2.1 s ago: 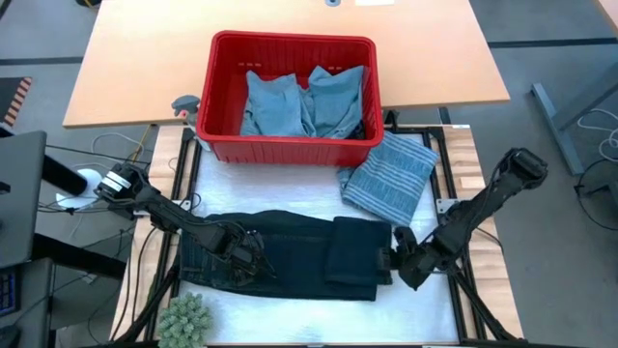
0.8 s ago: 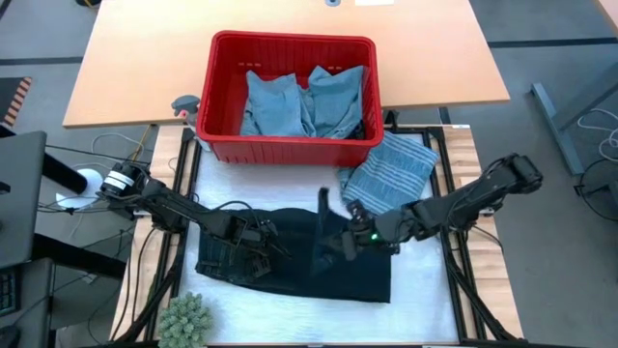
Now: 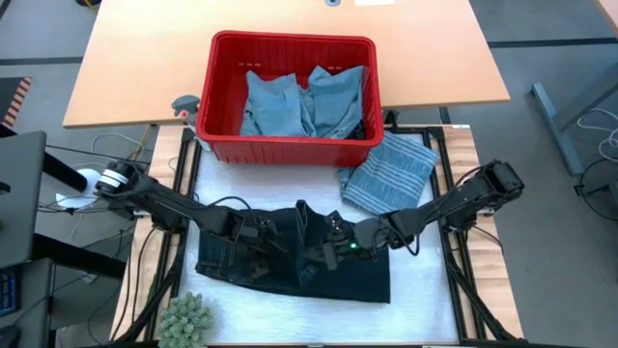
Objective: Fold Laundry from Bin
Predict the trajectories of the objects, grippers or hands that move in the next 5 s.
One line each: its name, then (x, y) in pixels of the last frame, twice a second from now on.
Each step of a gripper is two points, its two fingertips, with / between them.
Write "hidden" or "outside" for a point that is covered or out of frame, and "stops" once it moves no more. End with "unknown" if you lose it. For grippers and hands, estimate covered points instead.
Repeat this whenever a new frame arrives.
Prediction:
robot's left gripper: (267, 247)/(270, 263) (247, 229)/(250, 247) (249, 211)/(255, 229) (249, 211)/(256, 228) (250, 211)/(256, 228) (251, 211)/(258, 228) (252, 211)/(259, 228) (259, 215)/(265, 233) (259, 226)/(269, 238) (260, 210)/(271, 222) (269, 222)/(275, 237)
robot's right gripper: (300, 254)/(300, 254) (300, 255)/(301, 255) (299, 253)/(299, 253) (296, 249)/(296, 249) (284, 260)/(285, 259) (267, 255)/(269, 253) (269, 255)/(271, 251) (286, 267)/(287, 261) (355, 256)/(361, 249) (357, 264)/(363, 257) (358, 270)/(363, 263)

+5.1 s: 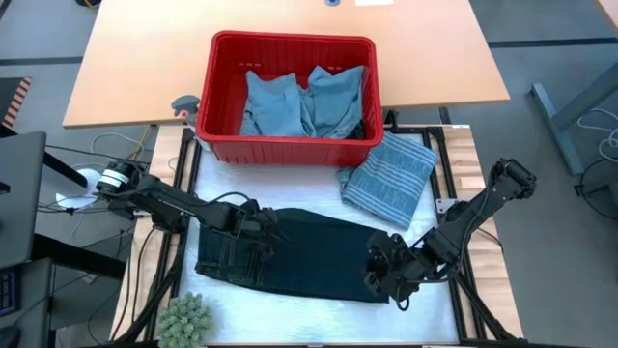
robot's left gripper: (269, 224)/(275, 238) (276, 230)/(276, 231) (263, 227)/(263, 227) (254, 222)/(254, 222) (250, 221)/(250, 221) (247, 228)/(247, 228) (246, 226)/(246, 226) (244, 223)/(244, 232) (284, 226)/(288, 238) (284, 255)/(287, 263) (263, 264)/(267, 268)
robot's right gripper: (358, 270)/(363, 263) (359, 269)/(364, 262) (359, 269)/(365, 262) (358, 269)/(363, 263) (359, 282)/(362, 278) (359, 289)/(361, 287) stops

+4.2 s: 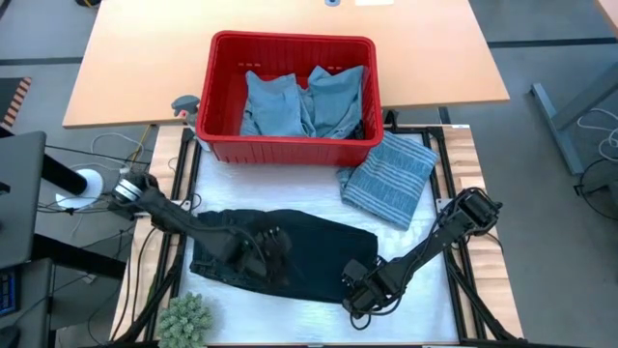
dark navy jeans: (283, 254) (285, 257) (287, 259) (289, 261) (290, 261) (290, 261) (291, 259) (296, 253) (295, 245) (287, 238) (286, 237)
robot's left gripper: (286, 239)/(290, 249) (276, 260)/(279, 266) (262, 265)/(265, 269) (268, 267)/(271, 271) (269, 265)/(272, 270) (269, 265)/(272, 270) (271, 263)/(273, 267) (280, 257)/(283, 261) (290, 249)/(293, 253) (303, 249)/(305, 253) (255, 231)/(255, 231)
robot's right gripper: (357, 289)/(358, 287) (356, 289)/(358, 287) (355, 289)/(357, 287) (391, 269)/(396, 268) (373, 273)/(391, 270) (365, 277)/(381, 275) (375, 276)/(377, 275) (382, 268)/(384, 268) (355, 252)/(356, 251) (337, 231)/(338, 230) (337, 232)/(338, 231)

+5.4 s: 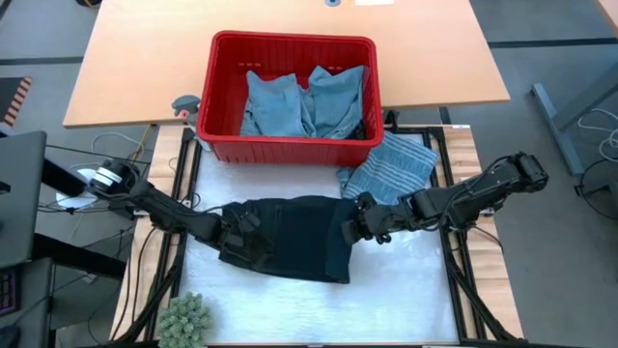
dark navy jeans: (289, 238) (303, 242) (311, 242) (312, 243) (312, 243) (314, 245) (319, 249) stops
robot's left gripper: (259, 241)/(259, 241) (279, 248)/(279, 248) (303, 251)/(303, 251) (299, 243)/(299, 243) (264, 231)/(264, 231) (270, 241)/(270, 241) (280, 246)/(280, 246) stops
robot's right gripper: (337, 232)/(338, 231) (331, 233)/(331, 232) (324, 232)/(325, 231) (325, 236)/(326, 235) (325, 236)/(326, 236) (325, 236)/(326, 236) (314, 243)/(314, 243) (297, 245)/(297, 244) (291, 240)/(292, 240) (287, 234)/(291, 233) (307, 235)/(311, 232)

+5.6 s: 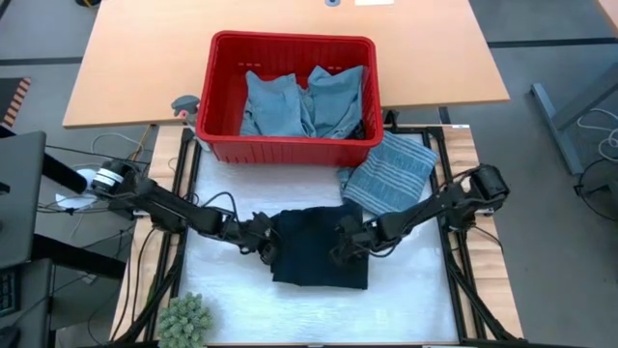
dark navy jeans: (320, 246) (310, 252) (310, 252) (309, 251) (307, 249) stops
robot's left gripper: (279, 247)/(279, 247) (263, 196)/(263, 196) (298, 223)/(298, 223) (282, 237)/(282, 237) (278, 238)/(278, 238) (278, 240)/(278, 240) (278, 218)/(278, 218) (273, 225)/(273, 225) (273, 220)/(273, 220) (281, 254)/(281, 254) (289, 275)/(289, 275)
robot's right gripper: (338, 250)/(338, 250) (333, 256)/(334, 256) (332, 252)/(332, 252) (332, 251)/(332, 251) (332, 229)/(332, 229) stops

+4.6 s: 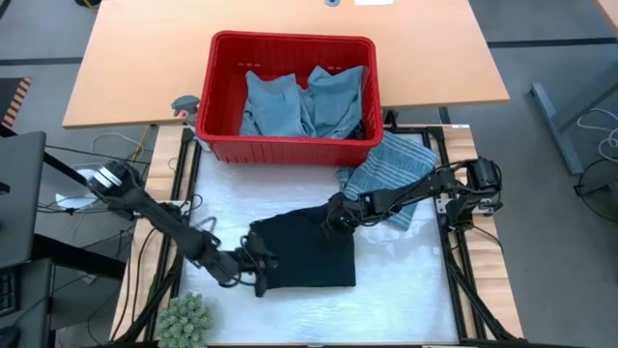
dark navy jeans: (305, 247) (305, 247) (303, 246) (302, 245) (302, 245) (302, 245) (302, 245) (302, 245) (290, 245) (278, 246) (266, 246)
blue striped folded garment: (388, 179) (388, 179) (388, 179) (388, 179) (388, 179) (388, 179) (386, 177) (380, 184) (379, 191) (377, 199) (376, 207)
robot's left gripper: (287, 260)/(287, 260) (287, 273)/(287, 273) (288, 270)/(288, 270) (289, 264)/(289, 264) (290, 267)/(290, 267) (289, 269)/(289, 269) (290, 268)/(290, 268) (291, 266)/(291, 266) (280, 269)/(280, 269) (265, 271)/(265, 271) (241, 258)/(241, 258)
robot's right gripper: (332, 229)/(332, 228) (332, 227)/(332, 227) (359, 215)/(363, 213) (402, 204)/(420, 207) (402, 200)/(420, 208) (398, 207)/(413, 217) (398, 212)/(400, 213) (386, 212)/(387, 213) (355, 223)/(362, 227) (376, 240)/(384, 240) (370, 247)/(383, 244)

